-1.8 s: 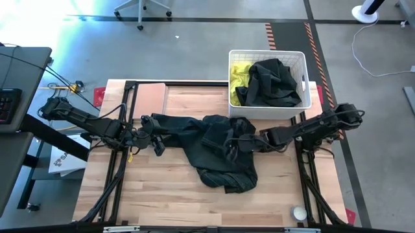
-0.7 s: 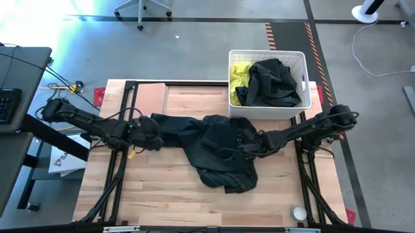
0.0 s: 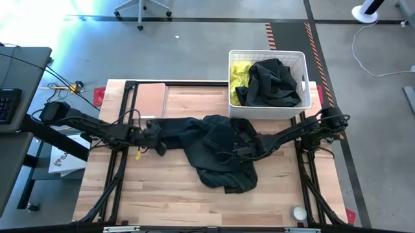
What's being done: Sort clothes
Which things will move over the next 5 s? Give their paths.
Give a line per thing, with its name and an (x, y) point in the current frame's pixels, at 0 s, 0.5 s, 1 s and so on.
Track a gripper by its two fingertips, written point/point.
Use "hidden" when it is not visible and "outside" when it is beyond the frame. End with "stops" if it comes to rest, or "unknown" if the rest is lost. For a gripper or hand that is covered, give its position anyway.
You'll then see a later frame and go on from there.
dark blue jeans: (213, 148) (198, 152) (196, 153) (193, 155) (201, 157) (209, 160) (212, 161) (210, 163) (218, 164) (234, 167) (250, 169)
robot's left gripper: (164, 141)/(167, 144) (179, 142)/(179, 142) (180, 143)/(180, 143) (152, 142)/(153, 143) (154, 143)/(158, 148) (173, 149)/(173, 149) (174, 150)/(174, 150) (194, 154)/(194, 154) (214, 152)/(214, 152) (217, 153)/(217, 153) (223, 138)/(223, 138)
robot's right gripper: (237, 154)/(246, 146) (219, 157)/(227, 148) (205, 159)/(208, 148) (210, 160)/(213, 147) (210, 159)/(214, 146) (221, 159)/(228, 149) (252, 156)/(264, 152) (228, 160)/(238, 154) (215, 155)/(223, 146) (220, 148)/(228, 137) (222, 138)/(232, 124)

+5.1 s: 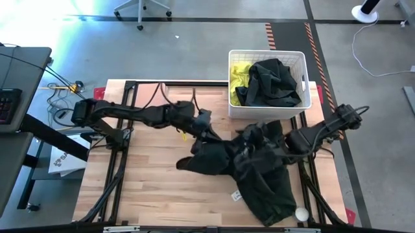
dark blue jeans: (253, 170) (250, 166) (237, 162) (228, 161) (226, 146) (237, 104) (262, 49) (257, 69) (255, 69) (259, 70) (266, 77)
robot's left gripper: (221, 140)/(221, 140) (201, 124)/(201, 124) (176, 128)/(176, 128) (203, 143)/(203, 143) (221, 145)/(221, 145) (235, 107)/(235, 107) (247, 50)/(247, 50) (242, 65)/(242, 65) (212, 55)/(214, 58) (176, 66)/(177, 70) (159, 70)/(161, 74)
robot's right gripper: (226, 144)/(235, 130) (264, 169)/(277, 161) (267, 175)/(276, 171) (231, 159)/(237, 156) (219, 150)/(224, 146) (231, 113)/(237, 107) (270, 44)/(282, 40) (282, 78)/(292, 76) (278, 60)/(287, 58) (238, 69)/(245, 67) (251, 90)/(258, 87)

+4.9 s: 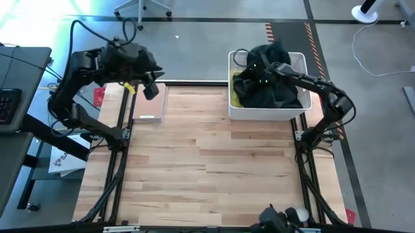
dark blue jeans: (266, 76) (265, 82) (264, 83) (263, 94) (263, 99) (264, 100) (264, 102) stops
white laundry basket: (269, 86) (270, 90) (270, 91) (268, 99) (268, 102) (268, 103) stops
robot's left gripper: (161, 69)/(163, 73) (151, 73)/(153, 77) (151, 77)/(153, 81) (156, 87)/(157, 90) (152, 80)/(154, 84) (146, 78)/(148, 82) (145, 79)/(147, 83) stops
robot's right gripper: (252, 87)/(259, 84) (246, 78)/(252, 75) (274, 61)/(283, 59) (263, 99)/(270, 96) (264, 88)/(271, 85) (256, 77)/(264, 75) (256, 95)/(263, 93) (252, 85)/(259, 80) (255, 114)/(261, 111) (249, 98)/(254, 94) (261, 97)/(268, 95)

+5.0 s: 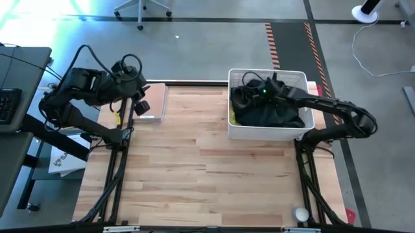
robot's left gripper: (146, 82)/(149, 85) (147, 83)/(149, 86) (146, 82)/(149, 85) (146, 82)/(149, 85) (146, 82)/(149, 85) (146, 82)/(149, 85) (148, 85)/(150, 88) (151, 87)/(153, 91) (155, 92)/(157, 96) (148, 92)/(151, 95) (147, 91)/(149, 94)
robot's right gripper: (261, 97)/(268, 95) (257, 96)/(264, 94) (234, 96)/(241, 92) (238, 108)/(245, 103) (248, 97)/(256, 92) (257, 119)/(262, 116) (259, 115)/(262, 113) (257, 81)/(261, 80) (262, 82)/(266, 81) (266, 89)/(270, 86) (256, 92)/(260, 89)

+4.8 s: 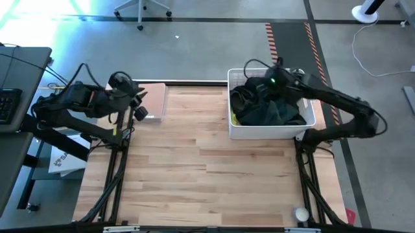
dark blue jeans: (266, 102) (265, 98) (265, 93) stops
white laundry basket: (270, 104) (270, 99) (269, 95) stops
robot's left gripper: (144, 89)/(147, 92) (152, 105)/(154, 108) (151, 110)/(153, 113) (151, 110)/(152, 113) (138, 107)/(139, 110) (133, 106)/(134, 109) (134, 105)/(135, 108) (149, 116)/(149, 119) (159, 123)/(159, 123) (164, 131)/(164, 131) (165, 129)/(165, 129)
robot's right gripper: (268, 80)/(272, 77) (240, 131)/(241, 125) (246, 137)/(249, 133) (252, 134)/(255, 131) (240, 156)/(242, 152) (254, 142)/(254, 141) (260, 132)/(260, 132) (260, 132)/(260, 132) (261, 134)/(261, 134) (265, 136)/(265, 136) (260, 137)/(260, 137)

